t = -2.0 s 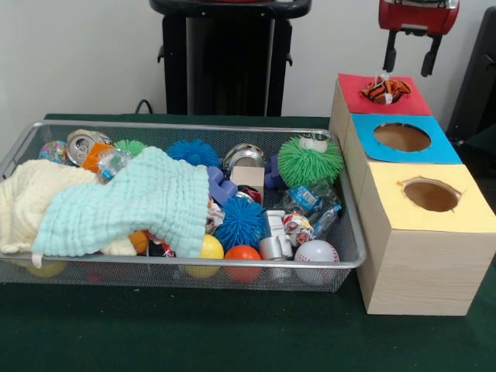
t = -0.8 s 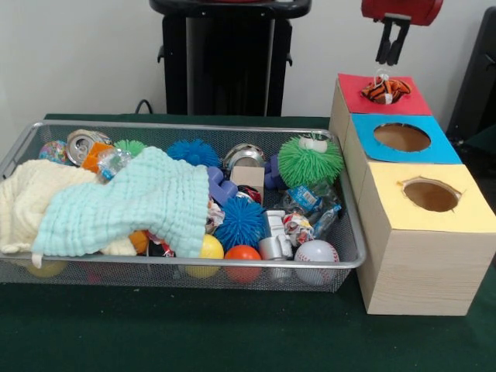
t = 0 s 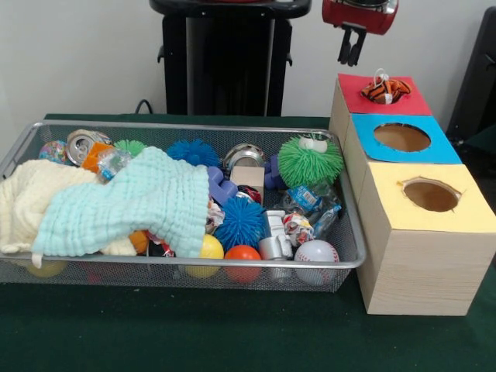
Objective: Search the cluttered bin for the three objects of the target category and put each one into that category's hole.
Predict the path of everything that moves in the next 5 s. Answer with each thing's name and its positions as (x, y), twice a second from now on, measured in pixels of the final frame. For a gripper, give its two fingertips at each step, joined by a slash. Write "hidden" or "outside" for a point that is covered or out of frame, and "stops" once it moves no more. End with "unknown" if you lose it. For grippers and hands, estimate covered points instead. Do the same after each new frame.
gripper: (341, 61)/(341, 61) (348, 49)/(348, 49) (370, 45)/(370, 45) (386, 70)/(386, 70) (372, 84)/(372, 84) (378, 77)/(378, 77) (375, 52)/(375, 52) (363, 57)/(357, 56) (337, 79)/(310, 74) (301, 110)/(273, 105) (272, 146)/(242, 140)

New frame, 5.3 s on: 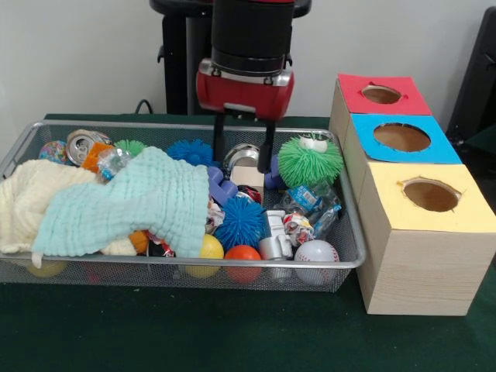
mint green cloth: (133, 205) (133, 205) (133, 205) (133, 205) (137, 208) (139, 208) (150, 180) (188, 136) (219, 112) (250, 88) (266, 102)
small orange ball: (134, 239) (134, 239) (134, 239) (134, 240) (137, 242) (139, 239) (152, 197) (185, 150) (219, 127) (248, 102) (264, 115)
colorful polka-dot wrapper: (184, 219) (184, 219) (184, 219) (184, 219) (184, 218) (184, 217) (183, 215) (183, 207) (185, 203) stops
gripper: (252, 169)/(219, 164) (210, 193)/(174, 187) (152, 202)/(119, 194) (139, 209)/(108, 201) (143, 218)/(118, 212) (140, 213)/(138, 212) (155, 159)/(153, 159) (184, 120)/(182, 119) (220, 97)/(218, 96) (247, 72)/(246, 72) (262, 83)/(260, 83)

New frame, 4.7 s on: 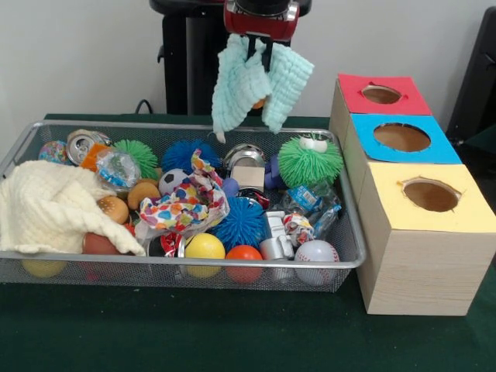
mint green cloth: (259, 83) (270, 114) (284, 153) (287, 181) (288, 196) stops
small orange ball: (256, 98) (269, 127) (294, 162) hidden hidden hidden hidden hidden hidden hidden hidden
gripper: (254, 69)/(252, 69) (269, 102)/(267, 102) (294, 144)/(291, 144) (329, 157)/(299, 161) (345, 148)/(315, 153) (350, 121)/(320, 125) (321, 119)/(289, 120) (290, 155)/(256, 155) (232, 174)/(198, 171) (165, 173)/(132, 167) (132, 183)/(102, 176)

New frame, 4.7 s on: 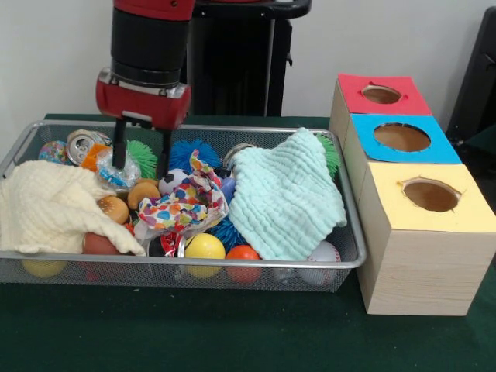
gripper: (149, 176)/(117, 169) (128, 188)/(100, 181) (123, 186)/(96, 179) (129, 180)/(103, 174) (147, 176)/(122, 172) (166, 179)/(142, 176) (176, 188)/(151, 186) (198, 190)/(171, 189) (201, 190)/(174, 189) (191, 187)/(165, 185) (183, 189)/(156, 187)

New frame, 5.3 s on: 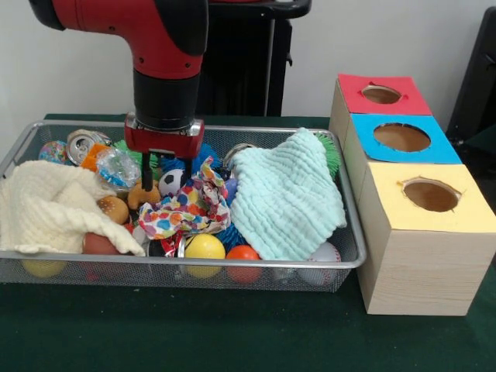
crushed clear plastic bottle: (118, 169) (118, 169) (118, 169) (117, 170) (114, 166) (124, 164) (139, 162) (149, 162) stops
green spiky ball: (133, 160) (133, 160) (133, 160) (135, 161) (135, 161) (140, 159) (146, 158) (144, 159) (138, 160) stops
gripper: (175, 194)/(147, 191) (162, 194)/(134, 190) (145, 187)/(118, 182) (139, 182)/(112, 177) (122, 182)/(95, 176) (128, 180)/(103, 175) (147, 177)/(123, 173) (161, 178)/(137, 175) (174, 182)/(148, 180) (187, 189)/(160, 187) (174, 185)/(147, 182)

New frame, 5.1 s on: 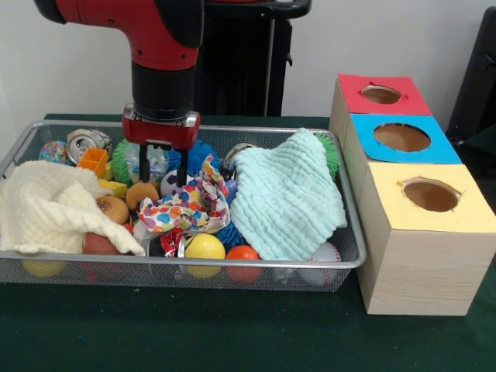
tan plush bear: (143, 196) (143, 196) (143, 196) (142, 197) (141, 198) (145, 196) (164, 198) (164, 179) (162, 129) (184, 78) (218, 62)
crushed clear plastic bottle: (146, 163) (144, 162) (143, 163) (139, 165) (137, 170) (144, 173) (159, 178) (158, 179) (155, 181) stops
small soccer ball: (177, 185) (177, 185) (176, 185) (176, 185) (176, 185) (182, 185) (198, 181) (198, 181) (196, 184) stops
gripper: (171, 184)/(144, 181) (152, 180)/(125, 176) (149, 182)/(123, 178) (144, 183)/(119, 179) (145, 195)/(120, 192) (155, 200)/(131, 198) (171, 201)/(160, 201) (164, 191)/(163, 191) (153, 125)/(152, 125) (174, 77)/(173, 77) (235, 56)/(234, 56)

